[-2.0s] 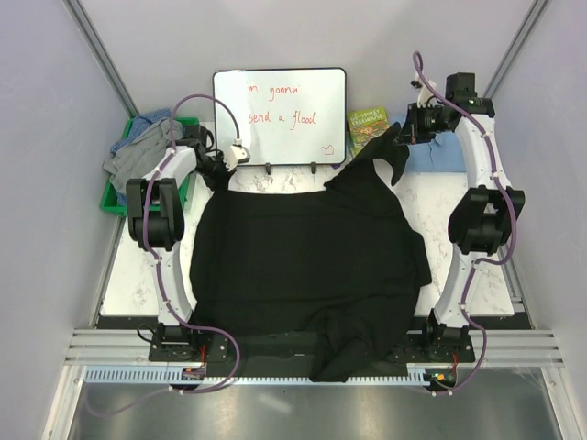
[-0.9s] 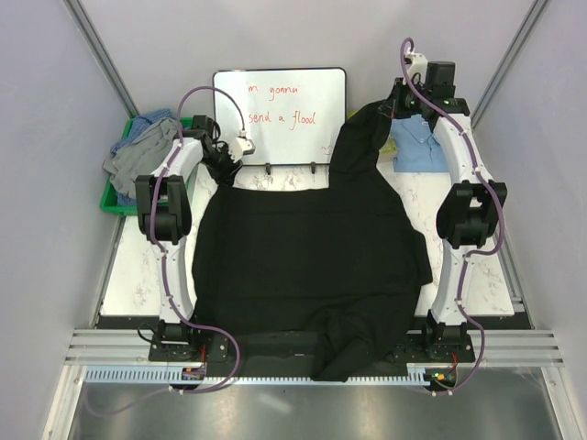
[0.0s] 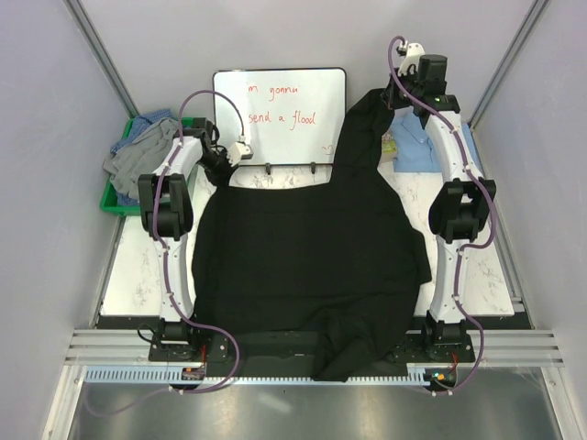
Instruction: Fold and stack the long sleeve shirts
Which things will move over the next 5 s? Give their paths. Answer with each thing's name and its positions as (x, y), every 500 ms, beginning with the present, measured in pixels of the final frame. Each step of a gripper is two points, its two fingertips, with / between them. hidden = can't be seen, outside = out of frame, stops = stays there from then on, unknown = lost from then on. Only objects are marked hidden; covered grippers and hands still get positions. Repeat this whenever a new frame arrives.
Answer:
robot's left gripper: (227, 187)/(228, 187) (227, 171)/(227, 171) (227, 169)/(227, 169) (225, 180)/(225, 180) (214, 203)/(214, 203) (215, 219)/(215, 219) (213, 221)/(213, 221) (212, 220)/(212, 220) (214, 229)/(214, 230) (209, 212)/(213, 228) (207, 229)/(216, 242)
robot's right gripper: (382, 96)/(382, 96) (386, 83)/(386, 83) (395, 96)/(395, 96) (391, 159)/(391, 159) (407, 186)/(407, 186) (403, 218)/(403, 218) (401, 222)/(401, 222) (407, 205)/(407, 205) (398, 213)/(398, 213) (355, 209)/(355, 209) (292, 222)/(299, 211)

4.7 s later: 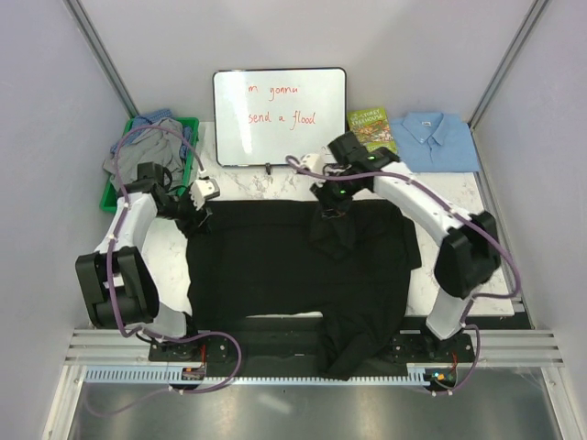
robot's left gripper: (204, 216)/(211, 232) (214, 230)/(223, 243) (293, 227)/(296, 246) (342, 239)/(341, 257) (348, 242)/(348, 253) (347, 249)/(347, 249) (344, 252)/(344, 252) (325, 232)/(325, 242) (331, 240)/(327, 267) (329, 236)/(329, 241) (324, 240)/(322, 259)
robot's right gripper: (324, 217)/(325, 215) (297, 212)/(307, 199) (390, 201)/(403, 201) (385, 207)/(394, 210) (382, 206)/(391, 209) (381, 208)/(391, 211) (389, 216)/(390, 216) (397, 223)/(405, 224) (383, 208)/(387, 208) (369, 229)/(372, 229) (369, 227)/(373, 227)

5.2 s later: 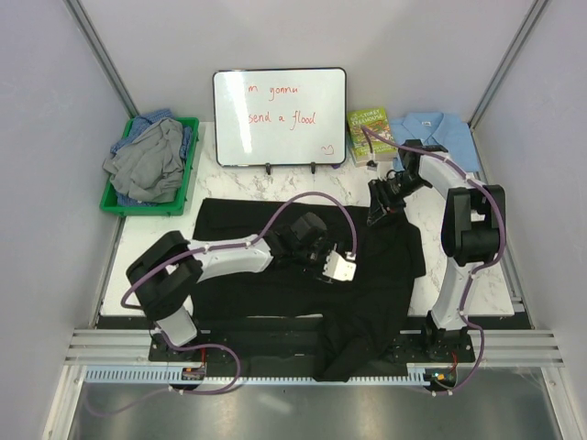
robot's left gripper: (332, 251)/(327, 269) (324, 244)/(324, 244) (252, 235)/(261, 242) (249, 221)/(259, 225) (245, 224)/(259, 225) (251, 223)/(262, 222) (264, 219)/(264, 219) (302, 239)/(302, 239) (325, 293)/(325, 293) (289, 234)/(289, 234) (255, 231)/(255, 231)
robot's right gripper: (368, 224)/(375, 223) (367, 240)/(367, 240) (371, 237)/(371, 237) (368, 239)/(370, 238) (364, 234)/(369, 232) (363, 228)/(368, 226) (363, 227)/(368, 226) (366, 201)/(372, 199) (353, 235)/(356, 233) (355, 234)/(365, 228) (361, 227)/(372, 222)

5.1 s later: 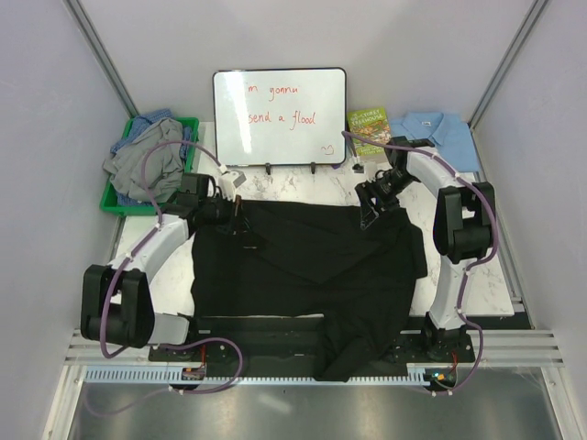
black long sleeve shirt: (310, 268) (310, 268) (311, 267) (313, 265) (316, 247) (317, 242) stops
robot's left gripper: (251, 227)/(251, 227) (234, 225)/(234, 225) (209, 221)/(226, 225) (225, 230)/(231, 233) (227, 209)/(237, 212) (225, 249)/(234, 263) (223, 257)/(233, 271) (221, 259)/(231, 273) (221, 259)/(231, 273) (221, 259)/(231, 273) (220, 265)/(228, 277)
robot's right gripper: (362, 227)/(374, 222) (366, 221)/(378, 215) (373, 219)/(383, 213) (382, 230)/(388, 225) (378, 199)/(389, 189) (406, 266)/(407, 245) (415, 294)/(402, 270) (408, 302)/(392, 277) (392, 307)/(375, 279) (364, 320)/(346, 296) (360, 314)/(358, 310)

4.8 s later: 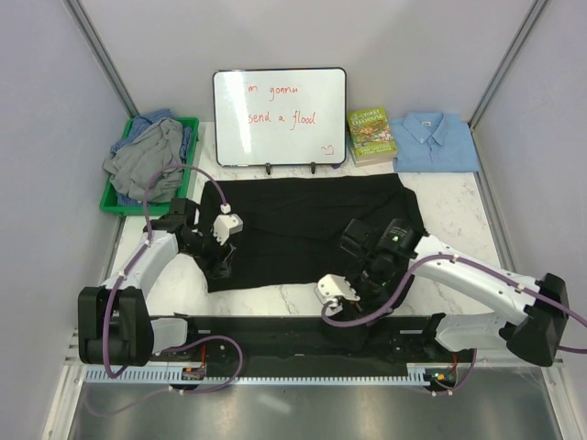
black long sleeve shirt: (317, 242) (316, 241) (315, 239) (314, 237) (314, 231) (314, 223) (312, 216) (312, 215) (312, 216) (310, 217) (308, 219)
robot's left gripper: (220, 260)/(230, 274) (220, 273)/(224, 281) (220, 282)/(221, 292) (220, 290)/(220, 293) (223, 264)/(223, 264) (223, 232)/(223, 232) (227, 213)/(227, 213) (205, 227)/(210, 234) (219, 257)/(222, 265) (220, 260)/(220, 260) (202, 255)/(202, 255)
robot's right gripper: (367, 325)/(354, 306) (357, 302)/(357, 302) (355, 280)/(355, 280) (356, 268)/(356, 268) (359, 240)/(359, 240) (369, 195)/(369, 195) (366, 164)/(366, 164) (365, 167)/(365, 167) (370, 168)/(370, 168) (372, 169)/(372, 169) (378, 168)/(378, 168)

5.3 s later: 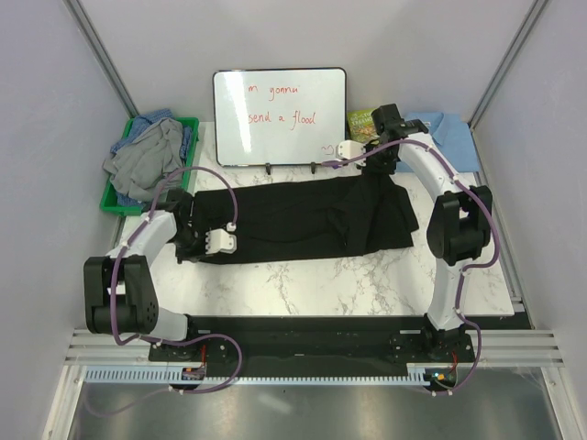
robot's left gripper: (196, 261)/(196, 261) (186, 256)/(187, 260) (191, 257)/(195, 266) (194, 265)/(198, 273) (195, 269)/(200, 277) (196, 265)/(200, 272) (198, 258)/(202, 265) (198, 263)/(198, 263) (188, 262)/(190, 269) (207, 215)/(216, 230) (224, 210)/(235, 223)
robot's right gripper: (379, 172)/(379, 172) (379, 172)/(379, 172) (397, 192)/(402, 173) (409, 229)/(416, 223) (403, 244)/(408, 241) (404, 239)/(404, 238) (404, 238)/(404, 238) (405, 234)/(405, 234) (409, 234)/(409, 234) (400, 220)/(411, 207) (380, 232)/(372, 202)

